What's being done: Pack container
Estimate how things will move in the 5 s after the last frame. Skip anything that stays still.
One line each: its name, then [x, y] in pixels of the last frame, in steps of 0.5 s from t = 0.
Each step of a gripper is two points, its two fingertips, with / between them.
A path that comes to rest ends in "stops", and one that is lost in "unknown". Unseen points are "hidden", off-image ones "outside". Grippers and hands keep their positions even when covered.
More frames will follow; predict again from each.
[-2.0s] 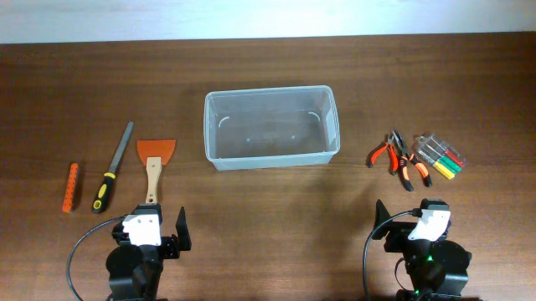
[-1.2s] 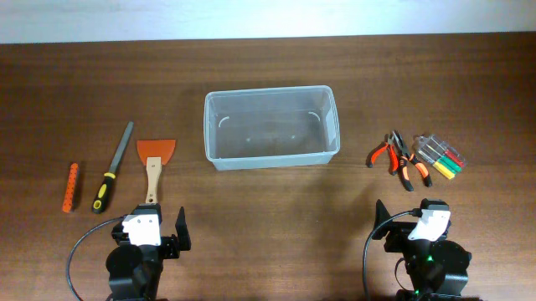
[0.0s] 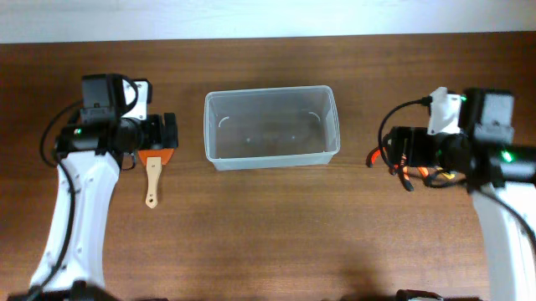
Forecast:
orange scraper with wooden handle: [155, 166] [155, 166] [155, 166] [154, 166] [153, 166] [151, 166] [157, 162] [165, 157] [173, 151] stops
robot's left gripper: [133, 130]/[175, 128] [125, 172]/[161, 168] [132, 180]/[166, 177] [147, 170]/[177, 171] [139, 176]/[168, 173] [144, 176]/[160, 174] [147, 170]/[156, 170] [149, 169]/[158, 169] [165, 162]/[173, 164] stops
robot's right gripper: [383, 141]/[426, 142] [439, 154]/[472, 180] [453, 157]/[483, 186] stops

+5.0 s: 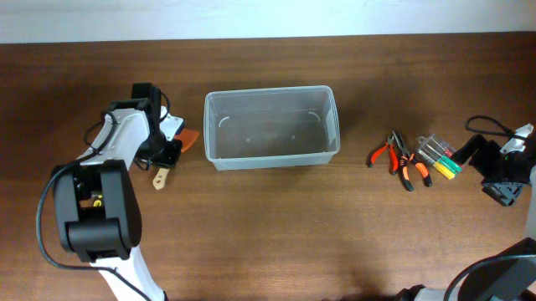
orange scraper with wooden handle: [173, 150] [173, 149] [173, 148] [173, 147] [176, 149] [167, 94] [242, 115] [268, 124] [266, 127] stops
robot's left gripper: [165, 163]/[171, 165] [157, 154]/[179, 160] [158, 143]/[177, 153] [162, 146]/[177, 153] [173, 151]/[179, 154] [161, 89]/[171, 93] [256, 84]/[261, 94] [258, 121]/[259, 131] [247, 107]/[254, 143] [166, 100]/[199, 126] [87, 166]/[121, 166]

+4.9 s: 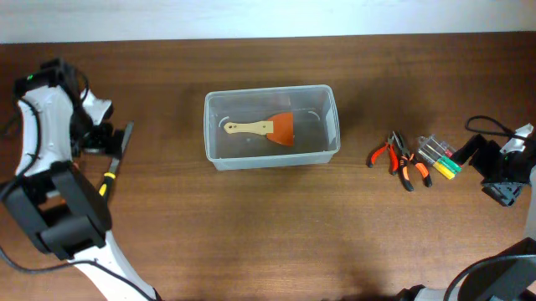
file with black and yellow handle: [112, 170] [112, 170] [111, 169] [110, 168] [112, 157] [152, 129] [242, 100] [262, 95] [266, 108] [265, 110] [265, 112]
robot's left gripper: [84, 155]/[122, 158] [102, 181]/[126, 181] [104, 184]/[120, 185] [106, 184]/[113, 184] [108, 183]/[113, 184] [138, 106]/[143, 108] [237, 88]/[240, 93] [250, 92]/[253, 96] [254, 106]/[255, 111] [246, 92]/[256, 122] [181, 81]/[209, 114]

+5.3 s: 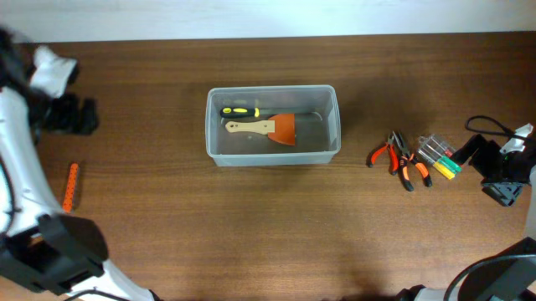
orange bit holder strip: [72, 187] [72, 187] [72, 187] [71, 178] [82, 145] [131, 52] hidden [294, 111] stops
robot's left gripper: [55, 118]/[101, 122] [60, 188]/[92, 179] [59, 194]/[85, 190] [68, 192]/[75, 191] [73, 151]/[76, 151] [196, 41]/[199, 44] [301, 109]/[301, 112] [296, 85]/[299, 121] [153, 18]/[204, 43] [13, 106]/[66, 93] [2, 114]/[54, 98]
robot's right gripper: [453, 157]/[483, 186] [453, 157]/[483, 186] [453, 157]/[483, 186] [453, 157]/[483, 186] [453, 157]/[483, 186] [453, 157]/[484, 186] [453, 157]/[483, 186] [453, 157]/[483, 186] [457, 142]/[487, 170] [385, 135]/[418, 151] [360, 155]/[384, 167]

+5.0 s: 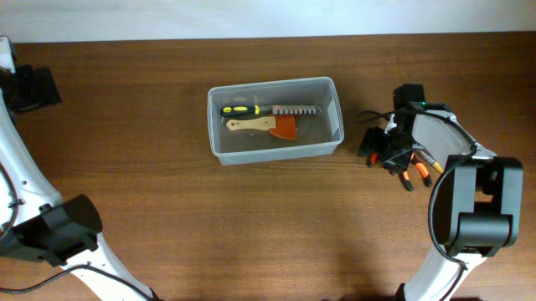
small red cutting pliers: [385, 154] [386, 154] [388, 155] [389, 156] [393, 158] [396, 162] hidden hidden hidden [247, 147] [247, 147]
robot's right gripper: [360, 155]/[384, 167] [366, 157]/[384, 168] [373, 163]/[392, 173] [377, 158]/[389, 164] [380, 163]/[387, 166] [384, 167]/[384, 167] [386, 140]/[387, 140] [283, 93]/[283, 92] [250, 139]/[251, 138] [260, 142]/[273, 121] [415, 93]/[452, 92]

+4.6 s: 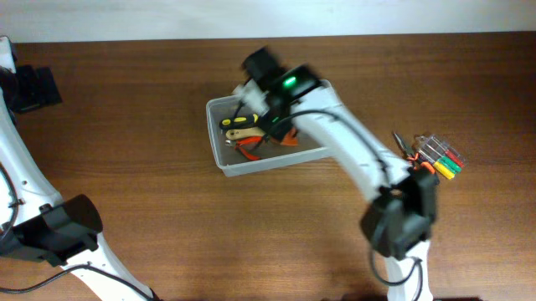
orange and black long-nose pliers: [416, 163] [416, 163] [416, 163] [416, 163] [417, 164] [420, 167] hidden hidden hidden [271, 148] [271, 148]
robot's right gripper: [279, 124]/[297, 103] [418, 110]/[452, 112] [398, 163]/[423, 163] [397, 175]/[420, 175] [401, 176]/[414, 176] [407, 177]/[408, 178] [388, 117]/[388, 117] [282, 127]/[283, 126] [287, 144]/[287, 137] [316, 110]/[326, 96] [422, 105]/[460, 101]

